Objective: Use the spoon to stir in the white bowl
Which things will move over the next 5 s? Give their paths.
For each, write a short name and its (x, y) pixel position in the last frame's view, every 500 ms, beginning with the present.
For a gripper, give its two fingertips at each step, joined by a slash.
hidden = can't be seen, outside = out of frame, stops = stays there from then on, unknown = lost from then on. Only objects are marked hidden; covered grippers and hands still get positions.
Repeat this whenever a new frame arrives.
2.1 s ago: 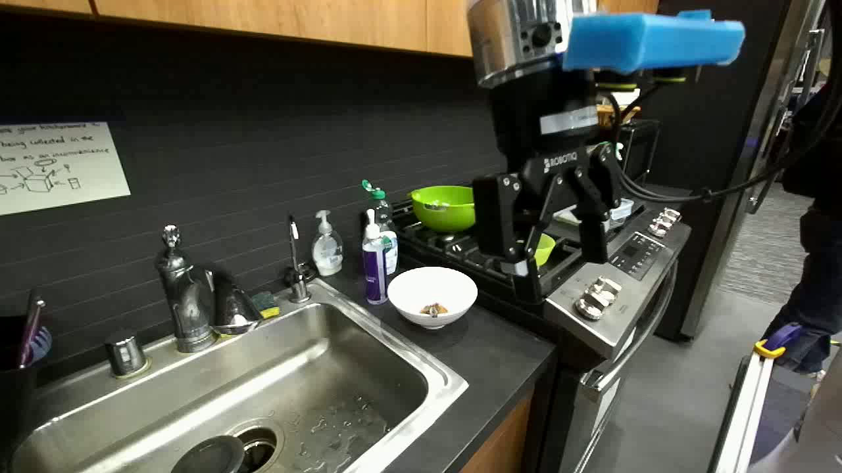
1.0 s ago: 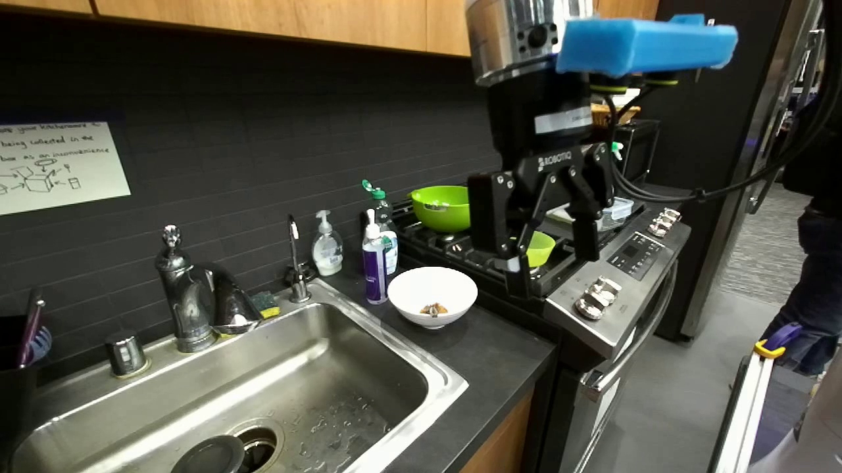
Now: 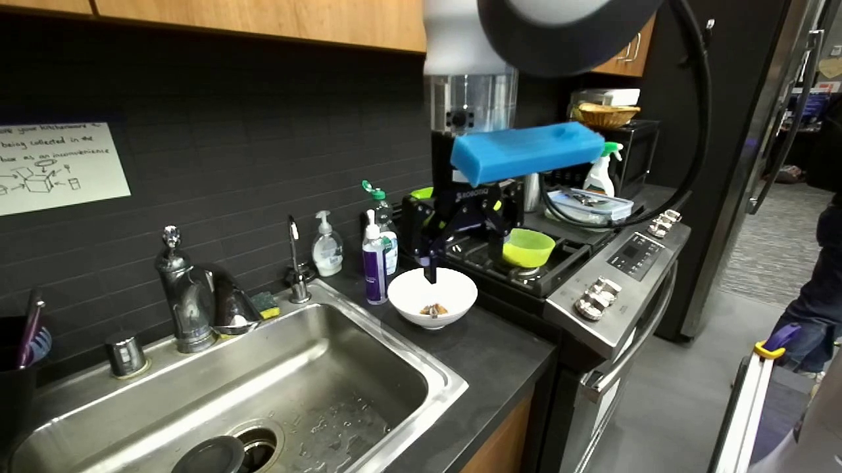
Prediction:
gripper: (493, 260)/(434, 278) (474, 272)/(419, 288) (469, 285)/(417, 301) (462, 294)/(415, 316) (446, 296)/(406, 325) (447, 283)/(420, 319) (446, 283)/(430, 325) (453, 279)/(447, 324) (446, 276)/(445, 323) (434, 275)/(434, 322) (426, 279)/(426, 326)

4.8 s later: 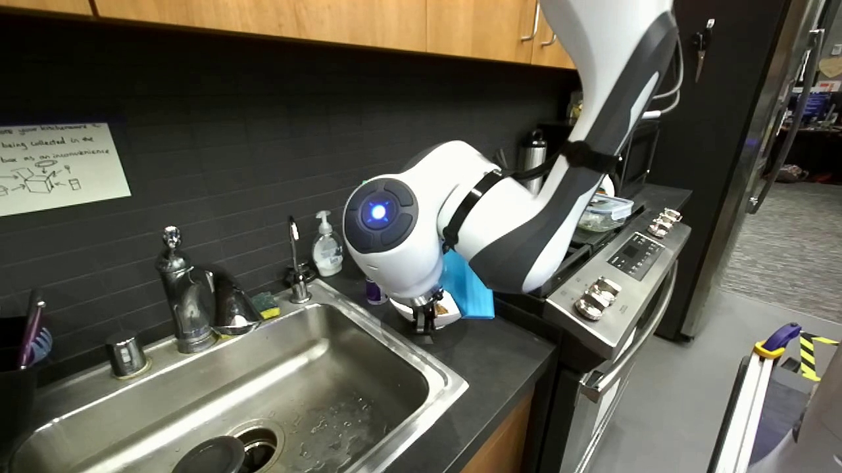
small metal spoon: (434, 311) (434, 311) (434, 311) (434, 311) (434, 311) (435, 311) (442, 306) (448, 300) (449, 296) (440, 289) (441, 293)
gripper: (429, 278)/(429, 326) (424, 277)/(424, 325) (427, 276)/(427, 324) (433, 279)/(434, 327) (436, 285)/(435, 315) (435, 297)/(435, 300) (438, 295)/(438, 297) (450, 286)/(449, 288) (449, 283)/(448, 285) (440, 274)/(438, 275) (441, 279)/(440, 281)

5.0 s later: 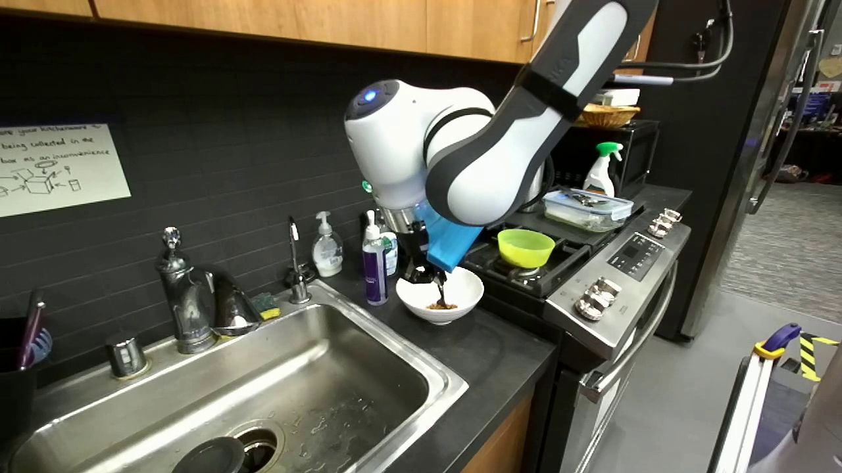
white bowl: (439, 294) (434, 293) (429, 292) (424, 290) (427, 290) (426, 290) (421, 290) (417, 289) stops
small metal spoon: (441, 293) (433, 291) (425, 289) (417, 287) (421, 289) (414, 291) (408, 286) (404, 283) (402, 288) (401, 293) (402, 298)
gripper: (441, 279)/(440, 281) (429, 286)/(428, 287) (413, 280)/(412, 281) (419, 272)/(417, 274) (421, 276)/(419, 278) (414, 281)/(412, 283) (402, 272)/(401, 273) (407, 267)/(405, 268) (409, 275)/(408, 277) (398, 279)/(396, 280) (398, 277)/(396, 279)

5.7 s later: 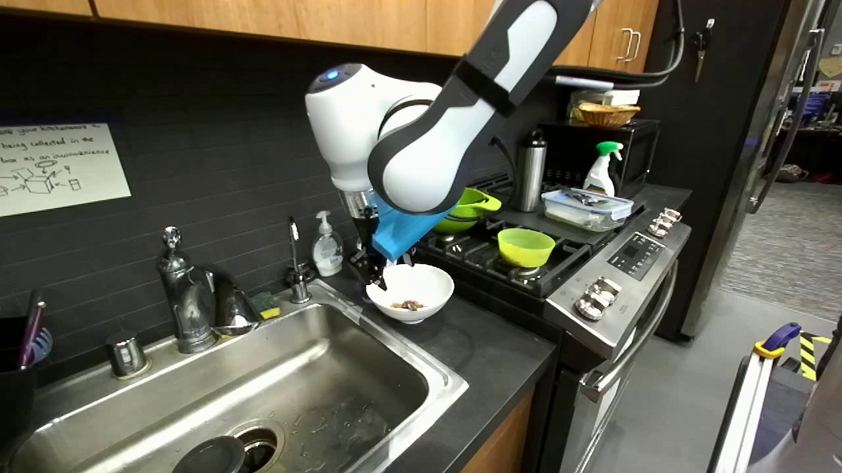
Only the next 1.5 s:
gripper: (408, 265)/(385, 286) (428, 264)/(391, 294) (456, 260)/(412, 292) (496, 259)/(450, 292)

